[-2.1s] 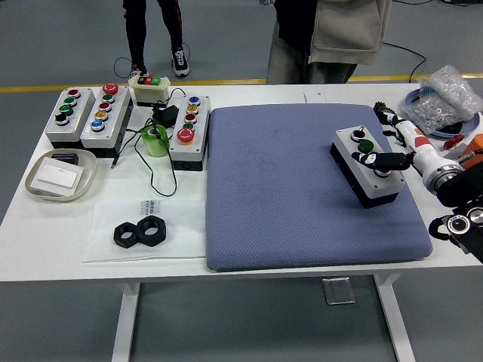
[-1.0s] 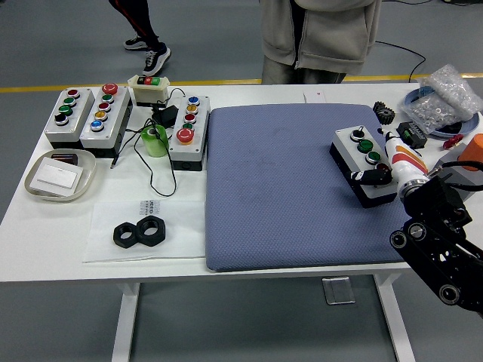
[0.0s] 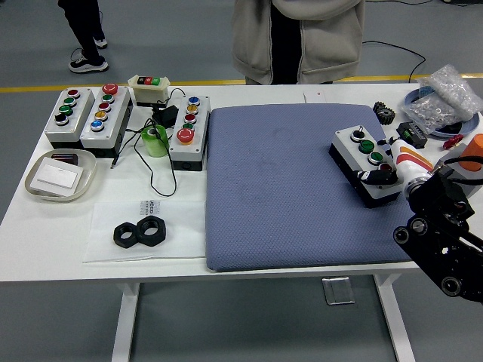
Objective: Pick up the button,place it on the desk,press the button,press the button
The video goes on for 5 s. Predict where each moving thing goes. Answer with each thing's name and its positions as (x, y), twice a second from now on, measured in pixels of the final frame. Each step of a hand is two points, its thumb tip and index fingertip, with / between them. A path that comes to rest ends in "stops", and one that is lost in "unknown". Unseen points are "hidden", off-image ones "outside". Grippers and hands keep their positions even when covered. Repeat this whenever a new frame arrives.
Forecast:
grey control box with a selector switch and three buttons: (368, 166) (372, 168) (354, 179) (342, 186) (340, 193) (345, 197) (352, 198) (357, 196) (357, 198) (357, 194) (360, 192)
white and black robot hand: (356, 175)/(378, 143) (364, 179)/(383, 146) (355, 194)/(361, 155) (346, 201)/(343, 159) (348, 209)/(337, 167) (354, 213)/(339, 170) (366, 216)/(346, 173) (372, 214)/(351, 170) (371, 215)/(346, 167) (373, 209)/(340, 158) (379, 199)/(346, 147)

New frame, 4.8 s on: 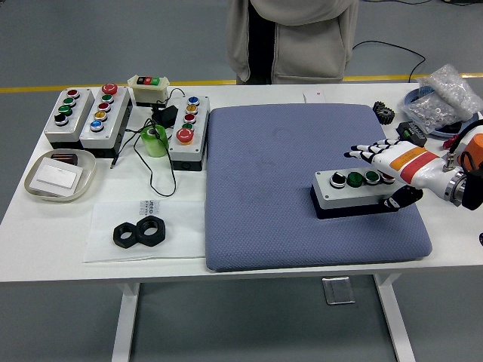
white and black robot hand: (380, 204)/(345, 155) (378, 192)/(349, 134) (402, 157)/(400, 100) (410, 164)/(408, 128) (405, 188)/(392, 161) (402, 196)/(389, 170) (401, 198)/(389, 175) (401, 197)/(388, 174) (396, 186)/(383, 164) (386, 190)/(372, 169) (386, 196)/(371, 175)

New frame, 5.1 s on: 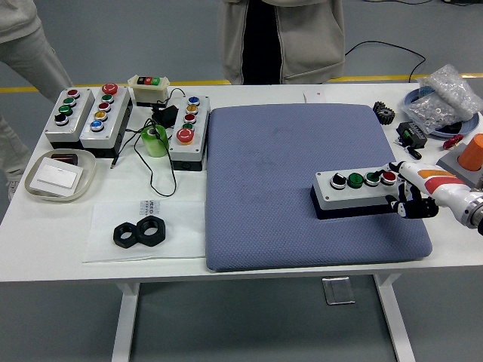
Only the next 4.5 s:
white and black robot hand: (386, 198)/(372, 176) (383, 204)/(370, 179) (389, 179)/(374, 155) (395, 141)/(405, 95) (439, 117)/(454, 78) (463, 108)/(476, 81) (464, 111)/(476, 89) (457, 119)/(472, 84) (452, 113)/(466, 91) (451, 114)/(465, 93)
human hand on the left: outside outside outside outside outside (318, 14)/(329, 19) (317, 25)/(328, 31) (352, 113)/(345, 126) (312, 147)/(303, 152) (315, 178)/(303, 189)
human hand on the right: outside outside outside outside outside outside outside (284, 2)/(279, 11) (295, 7)/(293, 27) outside

